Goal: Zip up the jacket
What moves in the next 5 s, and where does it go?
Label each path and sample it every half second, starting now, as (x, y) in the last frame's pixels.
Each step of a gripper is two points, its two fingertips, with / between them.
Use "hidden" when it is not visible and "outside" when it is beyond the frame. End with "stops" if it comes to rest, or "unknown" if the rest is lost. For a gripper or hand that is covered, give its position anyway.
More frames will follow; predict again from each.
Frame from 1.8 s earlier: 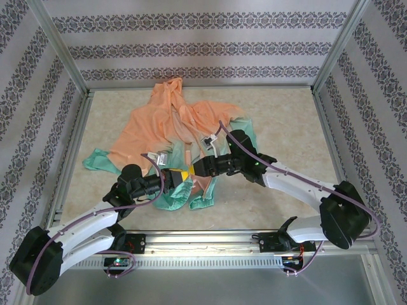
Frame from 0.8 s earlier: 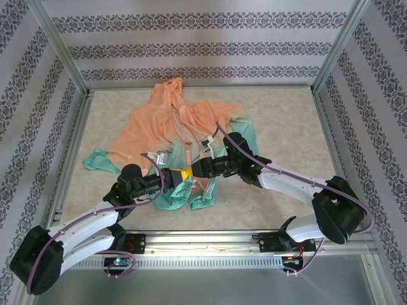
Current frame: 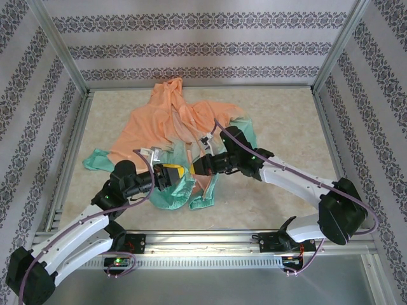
robot's left gripper: (181, 168)/(183, 169) (190, 173)/(193, 175) (195, 174)/(195, 174) (195, 173)/(195, 173) (195, 173)/(195, 173) (189, 170)/(193, 172) (191, 169)/(193, 170) (192, 175)/(196, 175) stops
robot's right gripper: (190, 171)/(190, 171) (194, 170)/(194, 170) (197, 171)/(200, 171) (198, 171)/(201, 171) (197, 171)/(198, 171) (199, 171)/(199, 171) (197, 172)/(197, 172) stops

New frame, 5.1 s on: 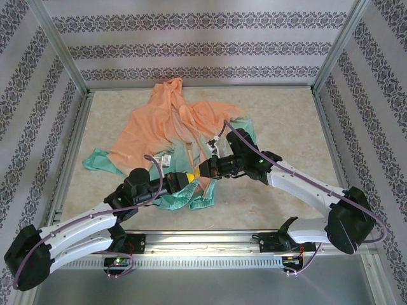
robot's left gripper: (193, 177)/(193, 177) (189, 177)/(189, 177) (185, 179)/(185, 179) (182, 180)/(182, 180) (182, 180)/(182, 180) (182, 180)/(182, 180) (182, 180)/(182, 180) (184, 184)/(184, 184) (187, 187)/(187, 187) (187, 186)/(187, 186) (185, 189)/(185, 189)
robot's right gripper: (196, 174)/(196, 174) (201, 176)/(206, 177) (208, 200)/(215, 199) (210, 204)/(216, 199) (207, 204)/(213, 199) (204, 203)/(210, 197) (204, 200)/(205, 199) (203, 192)/(203, 192) (205, 203)/(209, 198) (203, 208)/(207, 202) (203, 196)/(203, 196)

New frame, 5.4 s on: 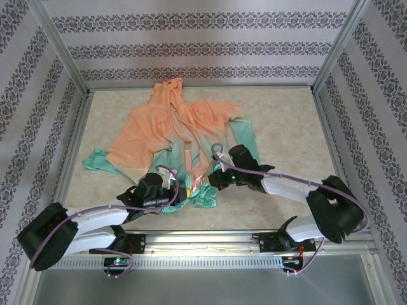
robot's left gripper: (188, 192)/(189, 192) (199, 186)/(199, 186) (199, 186)/(199, 186) (199, 185)/(199, 185) (199, 185)/(200, 185) (195, 171)/(195, 171) (185, 166)/(185, 166) (189, 169)/(189, 169) stops
robot's right gripper: (207, 180)/(207, 180) (208, 182)/(212, 181) (209, 187)/(214, 185) (208, 184)/(213, 183) (212, 187)/(212, 187) (212, 174)/(212, 174) (205, 174)/(205, 174) (202, 176)/(202, 176) (200, 177)/(200, 177) stops

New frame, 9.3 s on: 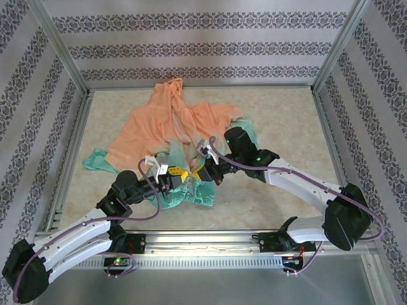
robot's left gripper: (186, 172)/(186, 172) (185, 171)/(185, 171) (186, 172)/(186, 172) (186, 172)/(186, 172) (186, 172)/(186, 173) (186, 176)/(186, 176) (172, 169)/(180, 177) (178, 170)/(182, 172) (181, 168)/(185, 169) (182, 172)/(183, 172) (178, 180)/(178, 180)
robot's right gripper: (193, 175)/(193, 175) (194, 176)/(194, 176) (193, 177)/(193, 177) (193, 174)/(193, 174) (194, 173)/(194, 173) (194, 174)/(194, 174) (191, 172)/(191, 172) (190, 171)/(190, 171) (190, 173)/(190, 173) (190, 173)/(190, 173) (185, 179)/(185, 179)

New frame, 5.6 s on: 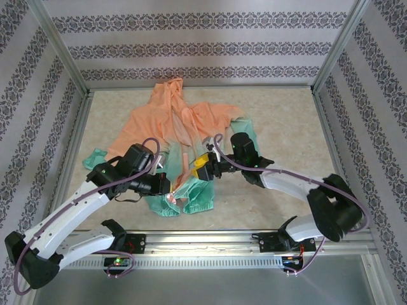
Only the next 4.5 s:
robot's right gripper: (192, 171)/(194, 164) (191, 184)/(193, 177) (181, 198)/(182, 196) (171, 200)/(172, 195) (167, 202)/(170, 193) (168, 198)/(172, 188) (173, 193)/(175, 190) (173, 193)/(175, 190) (175, 192)/(175, 192) (177, 192)/(177, 192)

